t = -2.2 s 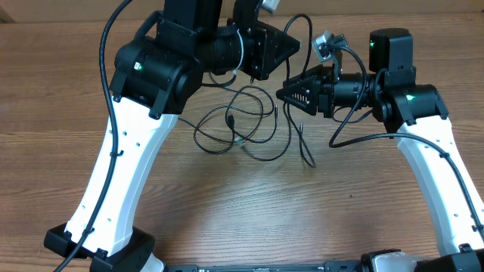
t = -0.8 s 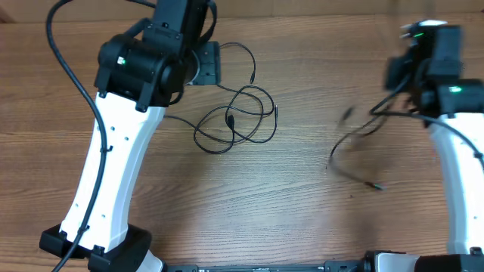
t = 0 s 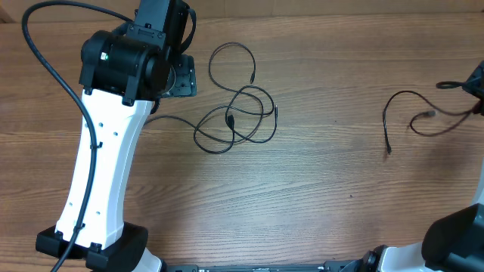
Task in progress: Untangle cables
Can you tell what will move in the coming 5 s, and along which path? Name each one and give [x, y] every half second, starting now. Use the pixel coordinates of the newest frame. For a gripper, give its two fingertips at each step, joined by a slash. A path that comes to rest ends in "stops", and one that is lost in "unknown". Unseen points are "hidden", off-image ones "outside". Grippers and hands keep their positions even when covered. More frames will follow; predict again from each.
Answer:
thin black cable: [238, 98] [238, 98] [238, 98] [238, 98] [238, 98] [238, 98] [238, 98] [238, 98] [239, 98] [266, 90] [351, 87]
black USB cable: [222, 124] [222, 124] [222, 124] [222, 124] [222, 124] [222, 124] [222, 124] [222, 124] [223, 126] [237, 125] [281, 120]
robot's left gripper: [146, 83]/[183, 81] [145, 83]/[183, 81] [147, 128]/[184, 128] [121, 169]/[161, 157] [114, 146]/[154, 125] [121, 148]/[161, 128] stops
robot's right gripper: outside [415, 78]/[446, 92] [352, 113]/[386, 124] [314, 112]/[352, 118] [250, 100]/[286, 101] [246, 99]/[273, 109] [245, 106]/[264, 117] [248, 107]/[264, 120] [257, 115]/[257, 115] [273, 86]/[273, 86] [462, 25]/[462, 25]

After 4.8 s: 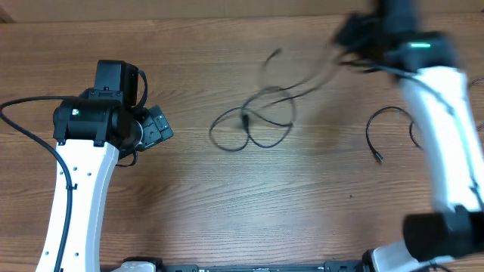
thin black cable: [296, 82] [414, 92] [442, 44] [451, 82] [460, 119] [456, 116] [452, 112] [448, 108] stops
black USB cable: [253, 122] [313, 117] [321, 116] [321, 116] [321, 116] [321, 116] [321, 116] [321, 116] [321, 116] [321, 116] [354, 128]
robot's right gripper: [364, 29]/[364, 29] outside outside outside outside [371, 63]/[401, 73] [324, 106]/[349, 108] [313, 119]/[334, 119] [321, 127]/[337, 128] [322, 121]/[322, 121] [472, 32]/[472, 32]

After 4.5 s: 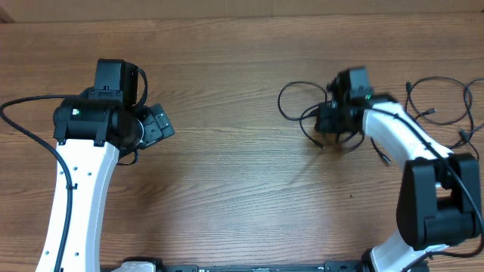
black USB cable: [321, 116] [354, 128] [386, 140] [418, 153] stops
robot's left gripper: [124, 150]/[163, 129] [124, 150]/[163, 130] [124, 150]/[163, 130] [125, 148]/[164, 128] [156, 121]/[198, 121] [126, 164]/[170, 156] [115, 181]/[158, 166] [107, 200]/[151, 184] [107, 205]/[151, 188] stops
robot's right gripper: [322, 121]/[322, 121] [472, 32]/[472, 32] outside [457, 60]/[482, 78] [354, 79]/[386, 84] [334, 109]/[374, 115] [346, 137]/[386, 142] [353, 151]/[395, 155] [353, 152]/[395, 156] [365, 137]/[409, 138] [364, 145]/[408, 141]

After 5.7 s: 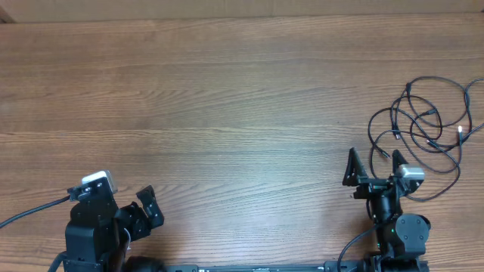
robot's left gripper: [107, 205]/[151, 189] [107, 205]/[151, 189] [107, 205]/[151, 189] [108, 202]/[151, 186] [124, 166]/[166, 162] [128, 150]/[172, 152] [138, 158]/[178, 161] stops

